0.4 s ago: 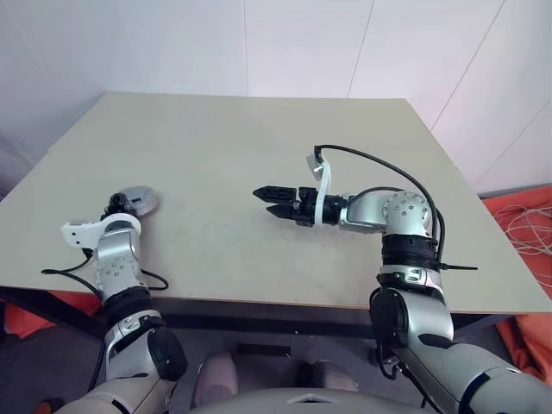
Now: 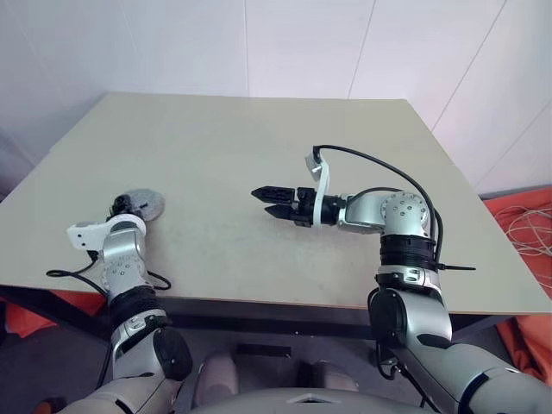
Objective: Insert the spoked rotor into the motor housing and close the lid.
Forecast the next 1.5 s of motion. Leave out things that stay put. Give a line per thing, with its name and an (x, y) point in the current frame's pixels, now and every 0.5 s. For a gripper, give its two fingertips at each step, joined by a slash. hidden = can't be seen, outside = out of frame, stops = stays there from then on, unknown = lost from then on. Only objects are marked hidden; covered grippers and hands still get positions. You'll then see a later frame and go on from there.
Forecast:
left gripper: (126, 198)/(135, 208) (127, 206)/(133, 212) (160, 192)/(194, 200) (179, 189)/(207, 205)
right gripper: (251, 192)/(265, 209) (254, 192)/(267, 209) (271, 200)/(273, 207) (308, 201)/(293, 223)

